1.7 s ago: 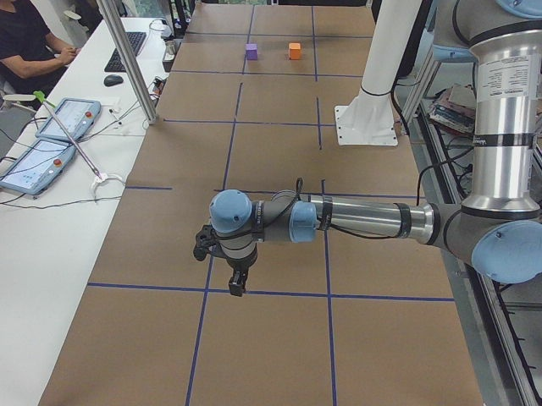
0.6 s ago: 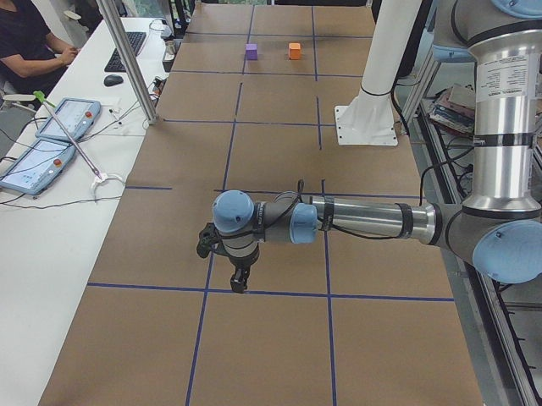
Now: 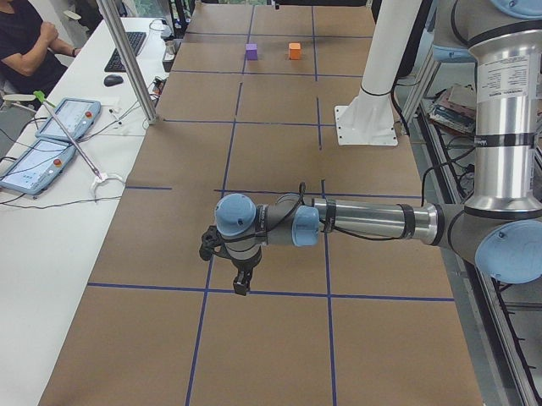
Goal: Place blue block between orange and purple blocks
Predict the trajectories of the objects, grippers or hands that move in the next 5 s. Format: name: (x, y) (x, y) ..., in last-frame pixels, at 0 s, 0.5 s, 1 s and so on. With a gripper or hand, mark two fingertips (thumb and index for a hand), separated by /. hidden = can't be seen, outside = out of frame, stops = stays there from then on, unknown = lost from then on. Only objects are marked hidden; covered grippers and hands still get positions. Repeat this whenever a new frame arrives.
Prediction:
light blue block: hidden hidden (266, 226) (264, 223) (262, 218) (260, 214) (263, 171) (266, 123) (267, 119) stops
human hand on the left: (53, 27)/(56, 30) (39, 17)/(38, 17) (26, 8)/(19, 3) (20, 6)/(13, 0) (15, 7)/(10, 0) (11, 8)/(8, 0) stops
robot's left gripper: (247, 288)/(256, 259) (249, 277)/(259, 250) (253, 250)/(259, 226) (264, 232)/(268, 211) (267, 233)/(272, 213) (261, 221)/(265, 209) (250, 165)/(253, 155) (266, 127)/(269, 119) (270, 123)/(272, 115) (270, 123)/(271, 114) (265, 115)/(267, 102)
robot's right gripper: (278, 10)/(276, 2) (278, 10)/(276, 2) (278, 10)/(275, 2) (278, 10)/(275, 2) (278, 9)/(275, 2) (278, 10)/(275, 2) (278, 10)/(275, 3) (278, 11)/(275, 3) (278, 11)/(276, 4) (278, 12)/(275, 5) (274, 21)/(272, 13)

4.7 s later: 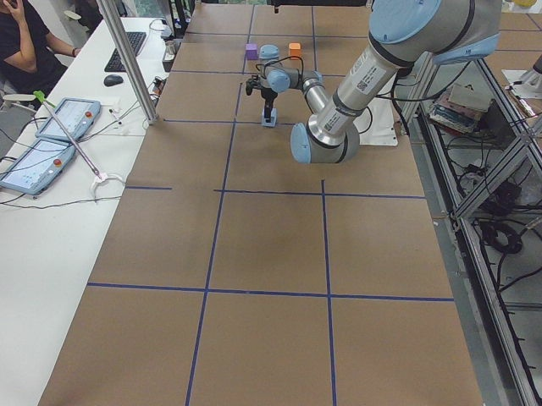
human hand on the left: (10, 8)/(6, 1) (11, 8)/(7, 1) (12, 8)/(8, 0) (13, 8)/(8, 0) (25, 16)/(21, 10) (40, 25)/(36, 22) (51, 39)/(49, 38) (58, 62)/(60, 64) (63, 78)/(67, 81) stops
robot's left gripper: (269, 122)/(271, 111) (262, 114)/(265, 101) (261, 132)/(265, 117) (261, 145)/(267, 129) stops
robot's right gripper: (277, 13)/(274, 6) (271, 27)/(269, 20) (269, 59)/(270, 52) (268, 95)/(272, 86) (268, 109)/(272, 98) (268, 114)/(271, 103) (270, 117)/(271, 105) (269, 117)/(270, 106) (267, 121)/(268, 110) (267, 120)/(268, 113) (268, 90)/(269, 83)

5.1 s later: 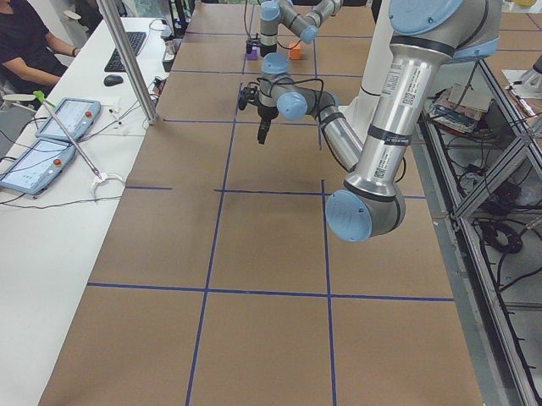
robot's left gripper: (262, 143)/(267, 127) (262, 143)/(267, 127) (261, 144)/(267, 127) (261, 143)/(267, 127) (261, 143)/(267, 126) (261, 143)/(267, 126) (261, 142)/(267, 125) (261, 141)/(267, 125) (261, 143)/(267, 127) (254, 166)/(263, 150) (238, 213)/(252, 193)
robot's right gripper: (267, 83)/(268, 76) (269, 56)/(269, 50) (276, 53)/(276, 47) (276, 57)/(276, 51) (274, 55)/(275, 49) (273, 55)/(274, 49) (273, 56)/(273, 50) (272, 56)/(273, 49) (270, 53)/(271, 43) (269, 31)/(269, 23) (270, 7)/(269, 0)

